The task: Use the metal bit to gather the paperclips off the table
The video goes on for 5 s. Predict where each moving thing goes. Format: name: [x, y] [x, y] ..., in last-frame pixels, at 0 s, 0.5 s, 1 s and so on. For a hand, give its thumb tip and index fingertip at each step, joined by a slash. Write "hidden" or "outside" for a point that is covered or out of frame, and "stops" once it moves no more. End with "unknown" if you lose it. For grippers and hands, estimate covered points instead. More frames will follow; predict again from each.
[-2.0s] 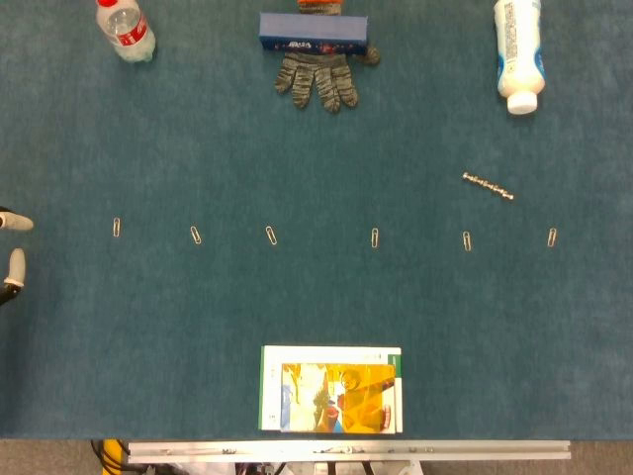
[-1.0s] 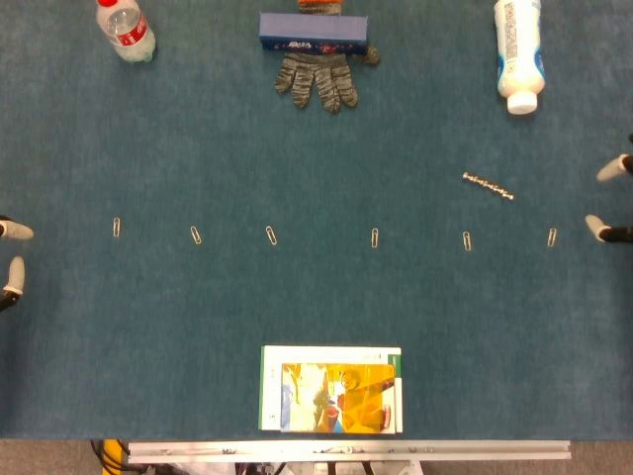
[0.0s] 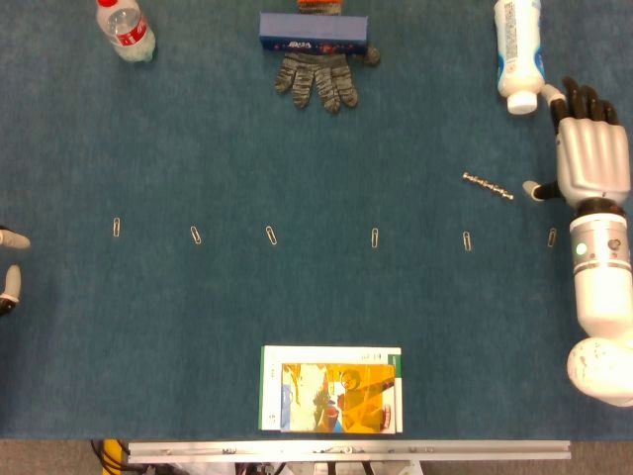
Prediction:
right robot hand: [525, 184]/[544, 88] [516, 196]/[521, 101] [505, 197]/[500, 103] [500, 198]/[486, 104] [500, 193]/[490, 99] [501, 194]/[493, 115] [500, 199]/[490, 121] [500, 203]/[488, 125] [497, 203]/[482, 121] [499, 201]/[482, 110] [508, 194]/[495, 101]

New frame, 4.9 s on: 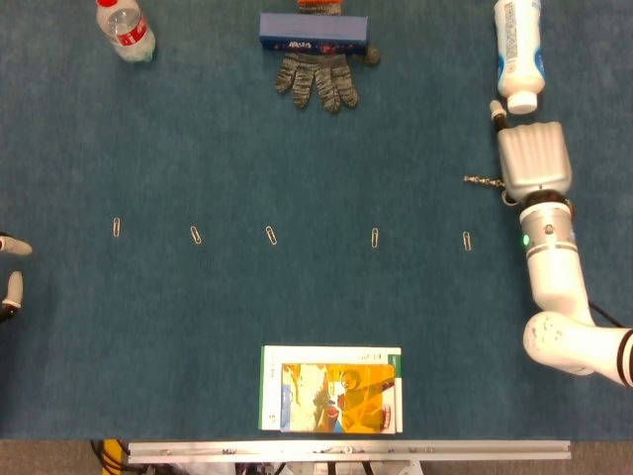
right robot hand: [506, 195]/[494, 102] [512, 189]/[502, 96] [503, 196]/[490, 102] [506, 191]/[495, 97] [499, 198]/[491, 119] [513, 205]/[507, 154] [515, 198]/[511, 163] [514, 192]/[510, 169] [514, 189]/[512, 173] stops

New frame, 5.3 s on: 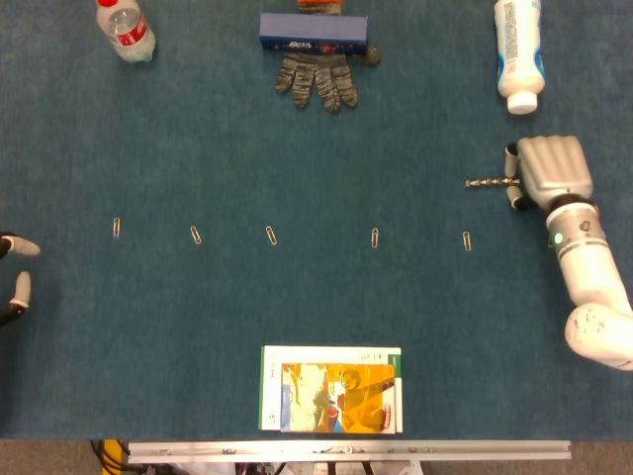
beaded metal bit: [493, 182] [493, 182] [492, 182] [496, 185] [517, 193] [547, 218] [570, 234] [587, 237] [578, 232] [563, 228] [522, 213]
silver paperclip: [552, 237] [552, 237] [552, 237] [552, 237] [552, 237] [552, 237] [552, 237] [552, 237] [547, 236] [537, 232] [497, 218]
left robot hand: [25, 273]/[39, 251] [24, 274]/[38, 252] [24, 274]/[38, 252] [25, 274]/[39, 251] [30, 271]/[44, 249] [39, 270]/[52, 248] [45, 270]/[59, 248] [48, 271]/[62, 248] [46, 271]/[60, 249] [44, 271]/[57, 249] [37, 274]/[50, 251]
right robot hand: [511, 187]/[509, 176] [509, 187]/[507, 177] [509, 187]/[507, 178] [514, 188]/[512, 178] [536, 194]/[535, 184] [567, 219]/[566, 208] [590, 235]/[589, 224] [606, 239]/[605, 229] [596, 234]/[596, 223] [581, 229]/[580, 217] [539, 213]/[537, 201]

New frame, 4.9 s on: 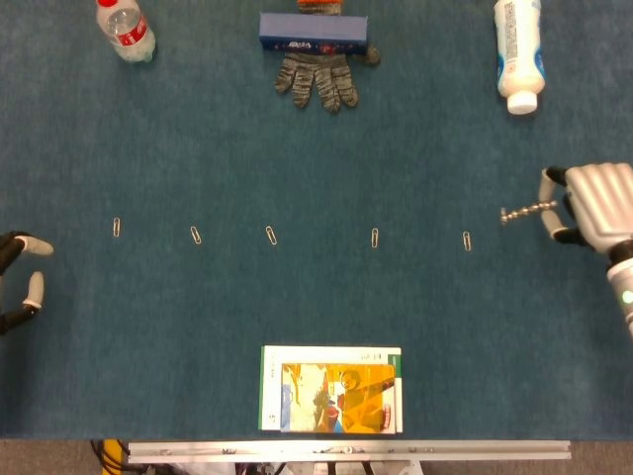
beaded metal bit: [529, 211] [493, 221] [486, 230] [475, 205] [433, 160] [381, 133] [337, 137] [310, 159] stops
silver paperclip: [503, 216] [470, 228] [465, 237] [453, 212] [410, 168] [360, 143] [329, 153] [324, 180] stops
silver paperclip: [467, 241] [467, 241] [466, 240] [453, 216] [410, 171] [361, 147] [329, 155] [323, 181] stops
left robot hand: [39, 273]/[51, 250] [31, 276]/[44, 253] [28, 278]/[42, 255] [30, 275]/[43, 252] [27, 271]/[40, 248] [15, 271]/[28, 249] [5, 277]/[16, 257] [1, 280]/[11, 263] [10, 268]/[24, 251] [39, 236]/[54, 219] [69, 197]/[88, 178]
right robot hand: [547, 211]/[545, 200] [509, 220]/[506, 208] [500, 228]/[497, 217] [491, 204]/[488, 192] [450, 158]/[446, 146] [398, 130]/[393, 117] [358, 131]/[344, 90] [349, 150]/[318, 51] [407, 153]/[388, 50] [516, 142]/[529, 35] [616, 143]/[631, 40]

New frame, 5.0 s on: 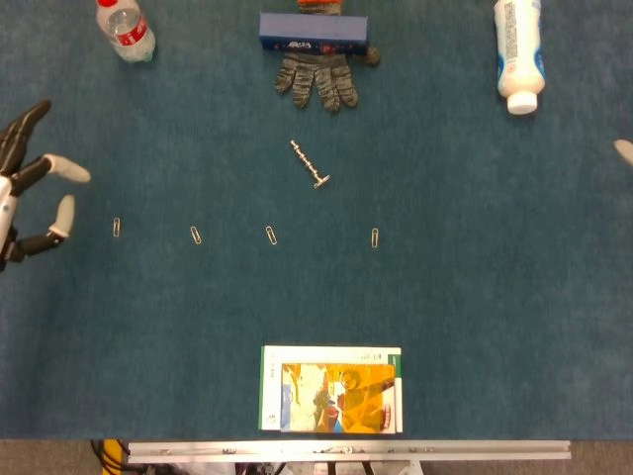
silver paperclip: [321, 181] [321, 181] [321, 181] [321, 181] [321, 181] [321, 181] [321, 181] [321, 181] [321, 181] [325, 176] [330, 167]
silver paperclip: [321, 182] [321, 182] [321, 182] [321, 182] [321, 182] [321, 182] [321, 182] [321, 182] [321, 182] [325, 177] [330, 169]
left robot hand: [69, 197]/[88, 178] [143, 181]/[167, 160] [192, 172]/[226, 134] [220, 160]/[259, 131] [242, 149]/[284, 131] [266, 155]/[308, 132] [277, 161]/[317, 140] [275, 160]/[315, 135] [265, 165]/[302, 139] [263, 165]/[298, 143] [264, 166]/[297, 146]

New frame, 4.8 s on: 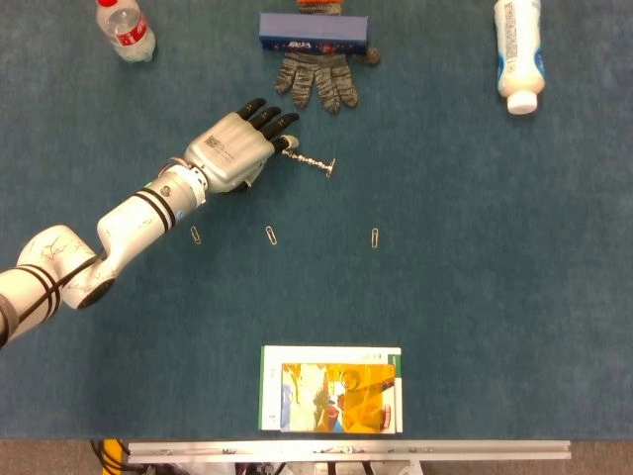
beaded metal bit: [307, 160] [307, 160] [301, 166] [298, 170] [298, 170] [295, 176] [292, 181] [292, 181] [292, 181] [291, 182] [289, 187]
silver paperclip: [330, 167] [330, 167] [324, 178] [319, 185] [319, 185] [318, 185] stops
silver paperclip: [330, 169] [330, 169] [323, 179] [318, 186] stops
left robot hand: [264, 164]/[297, 144] [265, 168]/[297, 148] [266, 174]/[291, 162] [267, 174]/[295, 160] [266, 172]/[299, 151] [262, 174]/[282, 163] [256, 172]/[270, 170] [253, 174]/[264, 177] [253, 176]/[268, 175] [254, 179]/[273, 173] [253, 183]/[269, 182]

